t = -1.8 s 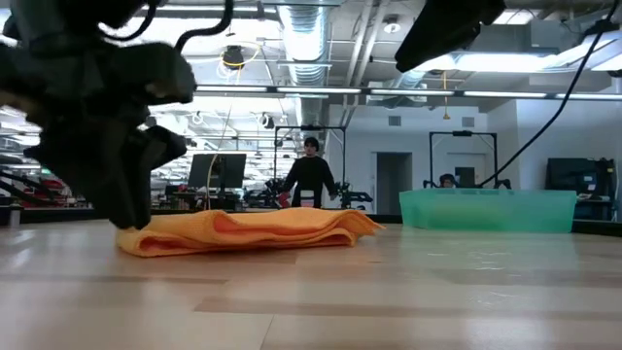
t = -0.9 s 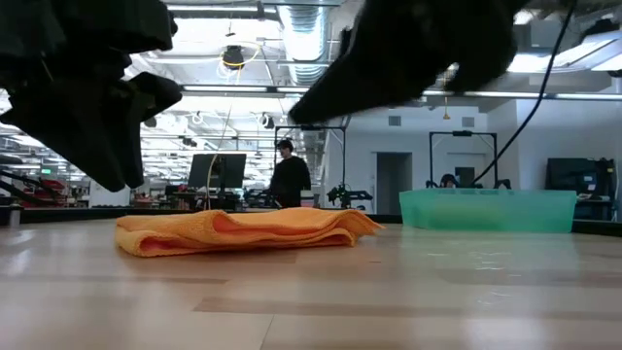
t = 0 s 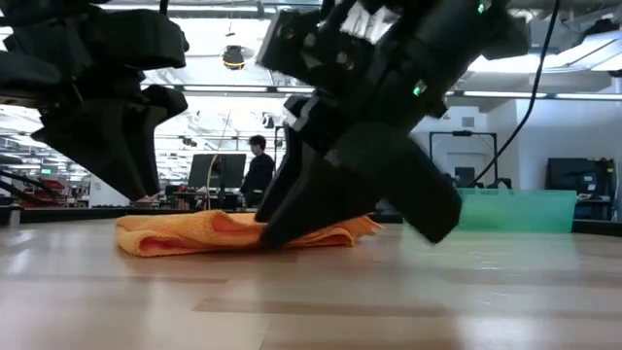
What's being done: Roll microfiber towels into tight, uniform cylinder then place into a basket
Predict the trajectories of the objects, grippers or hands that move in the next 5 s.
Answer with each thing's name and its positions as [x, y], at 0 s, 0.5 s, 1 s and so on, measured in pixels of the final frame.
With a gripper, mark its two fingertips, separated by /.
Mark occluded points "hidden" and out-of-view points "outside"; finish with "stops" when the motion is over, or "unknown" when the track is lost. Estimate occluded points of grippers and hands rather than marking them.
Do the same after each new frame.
orange microfiber towel: [243, 231] [243, 231] [239, 231] [234, 202] [230, 185] [228, 189] [224, 193] [227, 219] stops
robot's left gripper: [155, 194]/[142, 198] [158, 195]/[146, 199] [154, 196]/[142, 200] [142, 195]/[126, 199] [184, 184]/[174, 189] [168, 208]/[163, 214] [141, 213]/[134, 218] [107, 206]/[98, 210] [118, 198]/[110, 204] [145, 187]/[140, 192] [179, 173]/[176, 176]
robot's right gripper: [263, 244]/[258, 221] [256, 254]/[254, 235] [264, 239]/[264, 238] [252, 126]/[252, 126] [238, 100]/[238, 100] [244, 107]/[244, 107] [227, 126]/[227, 126] [213, 184]/[214, 184] [194, 200]/[195, 195] [215, 197]/[217, 187] [293, 214]/[290, 205]

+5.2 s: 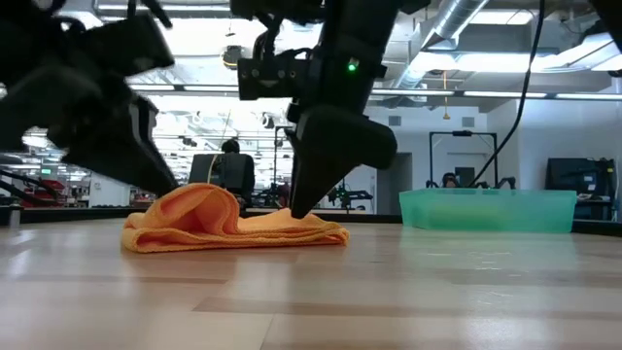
orange microfiber towel: [226, 224] [231, 227] [233, 231] [215, 232] [212, 234] [218, 235] [220, 236] [221, 238] [250, 238] [269, 238] [269, 238]
robot's left gripper: [181, 189]/[178, 193] [170, 233]/[164, 240] [146, 240]/[130, 249] [195, 209]/[181, 216] [202, 234]/[187, 243] [211, 206]/[197, 214] [161, 196]/[146, 205] [134, 241]/[118, 250] [149, 210]/[129, 214] [189, 153]/[173, 157] [272, 177]/[269, 182]
robot's right gripper: [296, 215]/[293, 206] [320, 242]/[318, 233] [343, 226]/[341, 217] [267, 175]/[268, 172] [259, 196]/[262, 195] [307, 239]/[307, 234] [235, 189]/[240, 189] [286, 249]/[286, 244] [356, 219]/[348, 216] [440, 91]/[428, 90] [510, 120]/[496, 118]

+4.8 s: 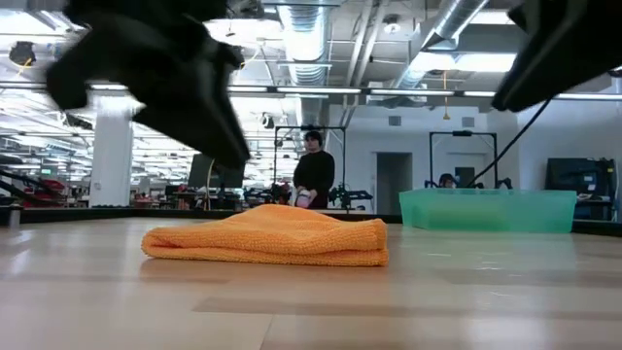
orange microfiber towel: [269, 238] [269, 238] [267, 240] [264, 241] [264, 241] [264, 241] [264, 242] [271, 240] [275, 238] [248, 227] [199, 235]
robot's left gripper: [249, 159]/[244, 165] [254, 220]/[249, 224] [218, 231]/[216, 233] [156, 163]/[133, 166] [138, 218]/[102, 231] [182, 250]/[126, 276] [182, 266]/[128, 292] [194, 267]/[150, 291] [184, 273]/[170, 281] [90, 234]/[89, 233] [1, 218]/outside
robot's right gripper: [506, 107]/[492, 106] [505, 122]/[492, 120] [470, 126]/[461, 129] [435, 126]/[418, 127] [374, 181]/[360, 174] [387, 215]/[362, 195] [370, 273]/[348, 246] [367, 275]/[356, 258] [365, 271]/[365, 270] [396, 260]/[394, 260] [355, 260]/[355, 262]

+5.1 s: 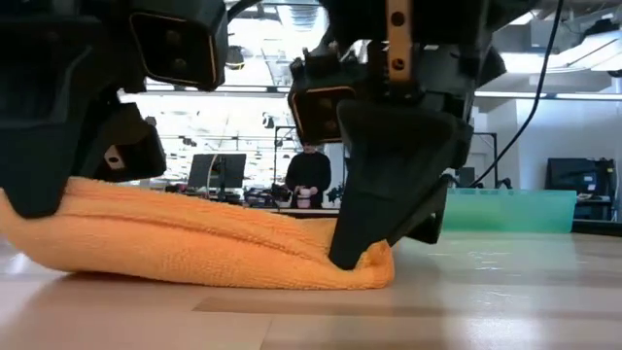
orange microfiber towel: [189, 238] [179, 235] [175, 234] [183, 236] [196, 239] [210, 242] [211, 242] stops
robot's left gripper: [16, 226]/[9, 221] [34, 265]/[5, 264] outside [111, 231]/[105, 232] [94, 278]/[93, 278] [105, 280]/[105, 280] [114, 278]/[114, 278] [129, 273]/[128, 273] [127, 274]/[127, 274] [122, 277]/[101, 281] [109, 216]/[74, 218]
robot's right gripper: [347, 279]/[348, 282] [336, 285]/[337, 287] [324, 280]/[325, 281] [325, 279]/[325, 282] [328, 274]/[333, 289] [361, 202]/[366, 229] [339, 59]/[324, 96] [287, 205]/[285, 214] [306, 261]/[306, 261] stops

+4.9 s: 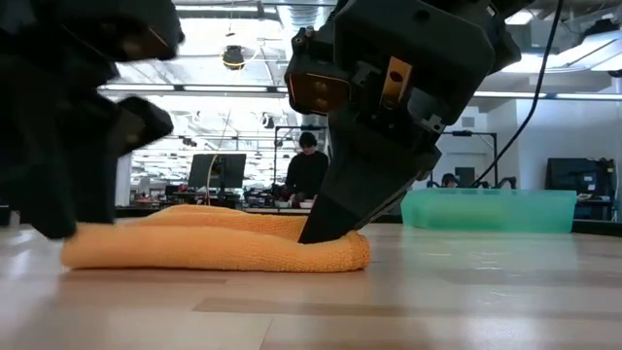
robot's left gripper: [99, 239]/[63, 243] [162, 193]/[129, 194] [130, 268]/[101, 272] [130, 273]/[105, 277] [133, 273]/[108, 277] [141, 269]/[118, 273] [143, 267]/[120, 272] [144, 267]/[121, 271] [143, 267]/[121, 271] [144, 267]/[121, 271] [144, 201]/[116, 201]
robot's right gripper: [308, 262]/[308, 263] [308, 263]/[309, 264] [308, 263]/[309, 265] [325, 229]/[327, 240] [379, 95]/[366, 102] [319, 210]/[304, 193] [313, 223]/[297, 201] [320, 228]/[298, 203] [319, 206]/[297, 186] [318, 261]/[298, 238] [311, 270]/[301, 255]

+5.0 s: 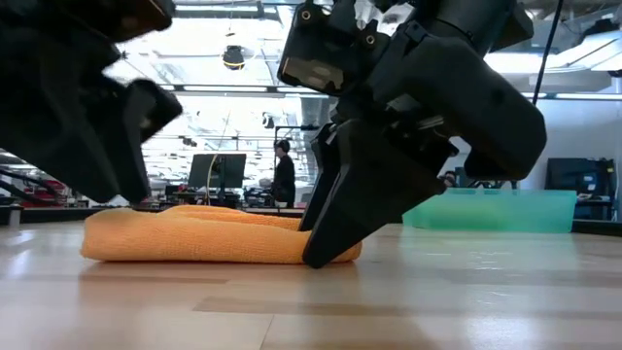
orange microfiber towel: [218, 236] [216, 236] [219, 236] [222, 236] [202, 237] [177, 238] [161, 237] [188, 227] [188, 227] [188, 228] [210, 235]
robot's left gripper: [144, 201]/[116, 201] [137, 164]/[100, 167] [159, 181]/[103, 187] [164, 249]/[117, 272] [152, 271]/[146, 274] outside [19, 251]/[11, 247] outside outside [119, 172]/[66, 150] [150, 225]/[120, 224]
robot's right gripper: [311, 270]/[301, 255] [305, 270]/[296, 255] [305, 270]/[295, 254] [302, 270]/[293, 254] [302, 265]/[300, 263] [339, 197]/[336, 205] [297, 246]/[298, 249] [310, 260]/[311, 262] [307, 262]/[310, 265] [308, 263]/[311, 266] [318, 267]/[319, 269]

